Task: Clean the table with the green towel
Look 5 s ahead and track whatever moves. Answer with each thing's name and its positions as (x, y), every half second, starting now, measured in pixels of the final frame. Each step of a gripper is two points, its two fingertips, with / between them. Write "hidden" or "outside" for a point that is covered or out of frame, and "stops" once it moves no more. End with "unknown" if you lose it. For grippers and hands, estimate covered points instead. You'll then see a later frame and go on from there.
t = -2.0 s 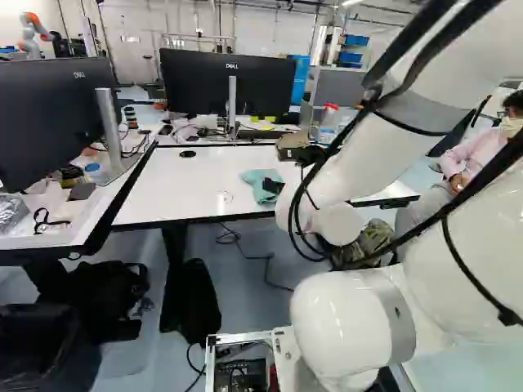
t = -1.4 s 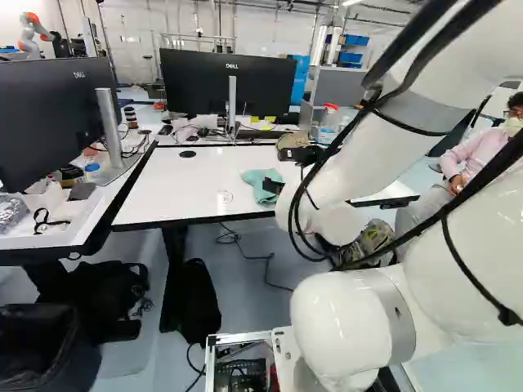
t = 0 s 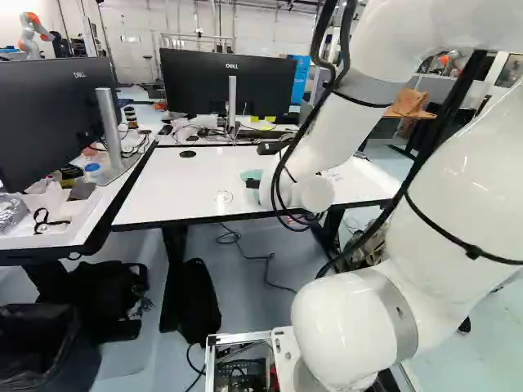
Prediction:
green towel: (263, 185) (263, 185) (263, 184) (264, 182) (263, 180) (257, 174) (244, 172) (231, 173) (218, 176) (210, 181) (208, 186)
robot's right gripper: (251, 182)/(284, 179) (255, 191)/(287, 188) (257, 190)/(286, 188) (267, 189)/(274, 189) (268, 184)/(274, 184) (261, 174)/(266, 174) (248, 173)/(253, 172) (235, 174)/(240, 173) (221, 176)/(227, 175) (213, 180)/(219, 178) (212, 185)/(217, 184)

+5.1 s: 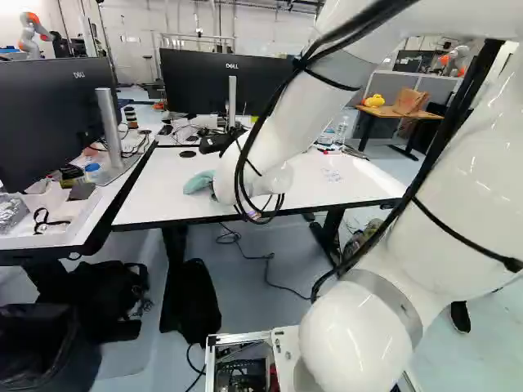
green towel: (208, 187) (208, 191) (208, 194) (210, 196) (216, 197) (222, 190) (223, 183) (220, 184) (216, 188) (212, 192) (216, 194)
robot's right gripper: (212, 187)/(218, 185) (214, 194)/(220, 192) (216, 201)/(222, 199) (215, 205)/(221, 203) (227, 204)/(233, 202) (231, 195)/(236, 194) (231, 187)/(236, 186) (223, 183)/(228, 182) (217, 190)/(222, 188) (216, 198)/(221, 196) (224, 203)/(229, 201)

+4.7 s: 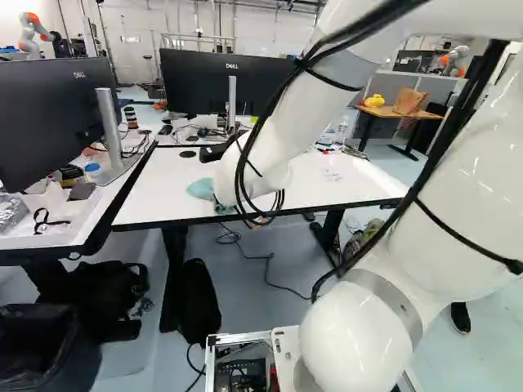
green towel: (211, 194) (219, 194) (222, 187) (220, 182) (218, 178) (212, 181) (207, 185) (215, 184) (226, 181) (239, 180) (250, 180)
robot's right gripper: (216, 202)/(222, 200) (228, 201)/(234, 199) (230, 192)/(235, 191) (230, 185)/(235, 183) (222, 182)/(227, 180) (212, 187)/(217, 186) (209, 192)/(215, 190) (216, 183)/(221, 182) (229, 183)/(235, 182) (243, 183)/(248, 182) (256, 183)/(262, 182)

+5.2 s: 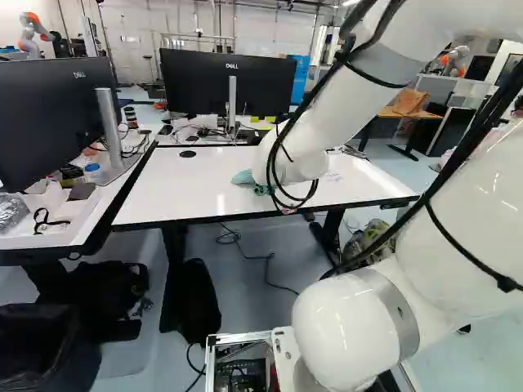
green towel: (254, 180) (251, 176) (240, 172) (227, 174) (212, 176) (205, 182) (206, 185) (206, 189) (207, 192) (207, 195) (213, 194)
robot's right gripper: (257, 183)/(262, 183) (255, 180)/(261, 180) (243, 172)/(249, 172) (230, 174)/(235, 173) (216, 178)/(222, 176) (210, 184)/(216, 182) (211, 188)/(217, 186) (212, 196)/(217, 194) (212, 198)/(218, 196) (214, 202)/(219, 200) (220, 203)/(226, 201)

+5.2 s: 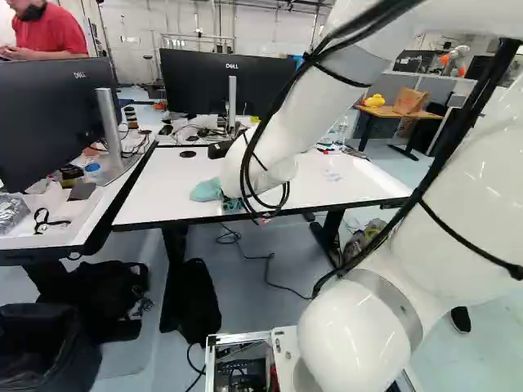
green towel: (217, 194) (216, 188) (216, 182) (211, 185) (206, 191) (209, 194) (213, 190) (216, 183) (215, 176) (210, 180) (205, 185)
robot's right gripper: (225, 201)/(231, 199) (228, 192)/(233, 191) (222, 186)/(227, 185) (213, 190)/(218, 189) (209, 199)/(214, 197) (215, 204)/(220, 201) (222, 196)/(227, 194) (222, 187)/(227, 186) (221, 180)/(226, 179) (211, 182)/(216, 180) (204, 189)/(209, 187)

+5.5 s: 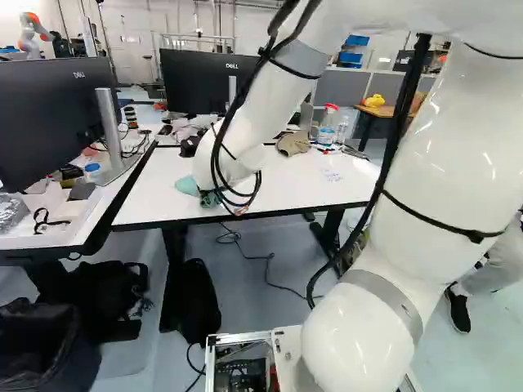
green towel: (199, 190) (202, 187) (217, 183) (232, 181) (247, 181) (256, 180) (253, 176) (243, 167) (230, 171) (216, 174) (206, 177)
robot's right gripper: (202, 197)/(208, 195) (207, 191)/(213, 189) (221, 183)/(227, 181) (235, 183)/(241, 182) (250, 182)/(255, 181) (260, 182)/(266, 181) (257, 175)/(263, 175) (245, 167)/(250, 167) (231, 168)/(236, 167) (216, 171)/(222, 170) (209, 180)/(215, 179)

